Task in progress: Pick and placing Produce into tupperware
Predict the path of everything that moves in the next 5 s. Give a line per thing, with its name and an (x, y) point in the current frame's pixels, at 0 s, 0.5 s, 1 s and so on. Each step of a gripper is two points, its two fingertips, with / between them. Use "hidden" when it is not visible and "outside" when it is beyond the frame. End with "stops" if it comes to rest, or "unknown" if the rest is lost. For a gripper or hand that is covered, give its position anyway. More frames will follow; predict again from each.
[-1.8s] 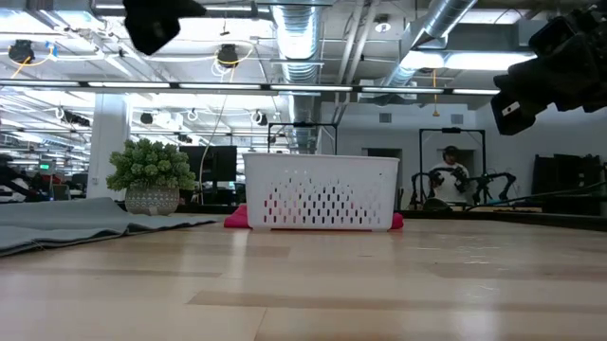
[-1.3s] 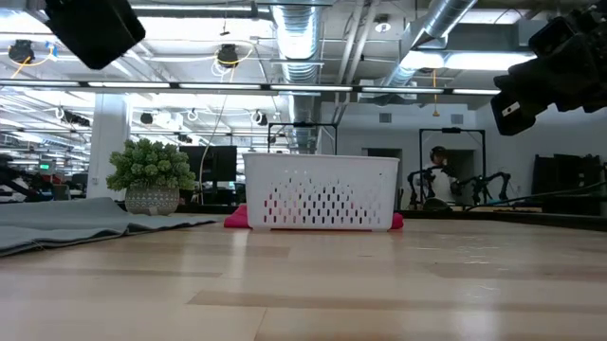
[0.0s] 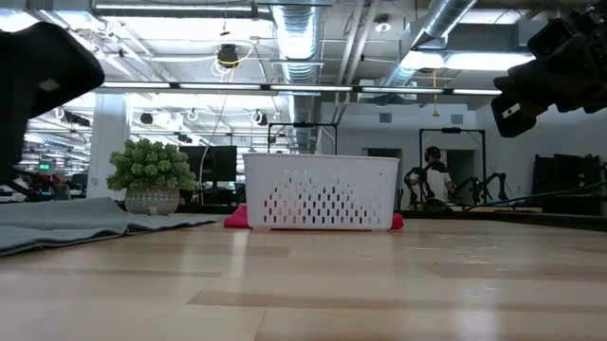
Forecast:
small pinkish-brown potato: hidden hidden hidden hidden (126, 33) hidden hidden (120, 54) (135, 49) (148, 54) (181, 51)
robot's left gripper: (8, 155)/outside (7, 185)/outside outside (11, 217)/outside (143, 54)/(117, 43) outside (128, 23)/(122, 13) (129, 65)/(125, 54) (141, 61)/(143, 46) (150, 59)/(151, 53) (183, 51)/(186, 54)

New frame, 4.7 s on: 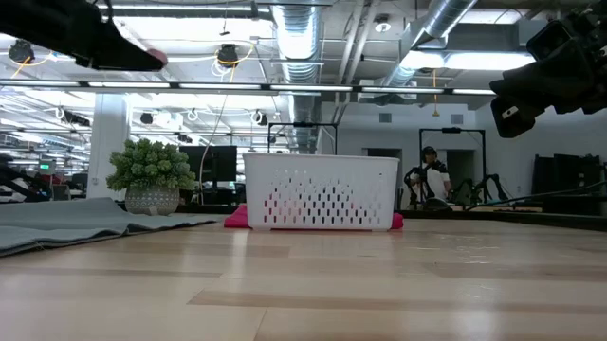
small pinkish-brown potato: (156, 60) (197, 45) (231, 81) (264, 117) (284, 148) (284, 171) (284, 195) (284, 209) stops
robot's left gripper: (160, 68)/(161, 67) (199, 49)/(203, 53) (275, 68)/(279, 65) (284, 134)/(285, 130) (283, 148)/(285, 144) (283, 146)/(285, 146) (281, 32)/(273, 6) (191, 1)/outside (159, 29)/outside (150, 66)/(106, 48) (143, 65)/(101, 52)
robot's right gripper: (504, 77)/(491, 87) (504, 78)/(491, 88) (504, 78)/(491, 88) (504, 78)/(491, 88) (504, 78)/(492, 89) (503, 79)/(491, 90) (513, 31)/(498, 43) (525, 18)/(510, 29) (542, 22)/(523, 33) (551, 30)/(531, 40) (533, 47)/(517, 54)

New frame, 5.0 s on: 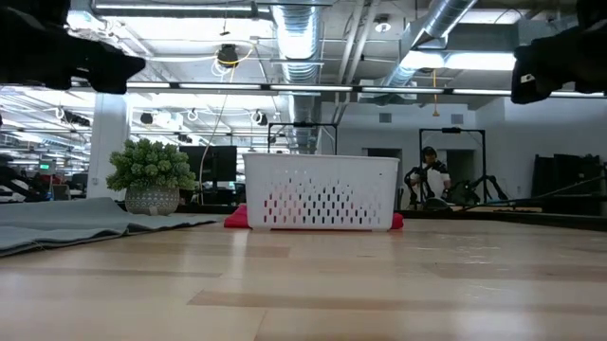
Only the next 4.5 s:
robot's left gripper: (143, 65)/(101, 52) (163, 85)/(147, 78) (169, 100)/(153, 93) (170, 114)/(154, 108) stops
robot's right gripper: (533, 47)/(517, 54) (483, 74)/(476, 79) (481, 77)/(473, 82) (477, 86)/(470, 91) stops

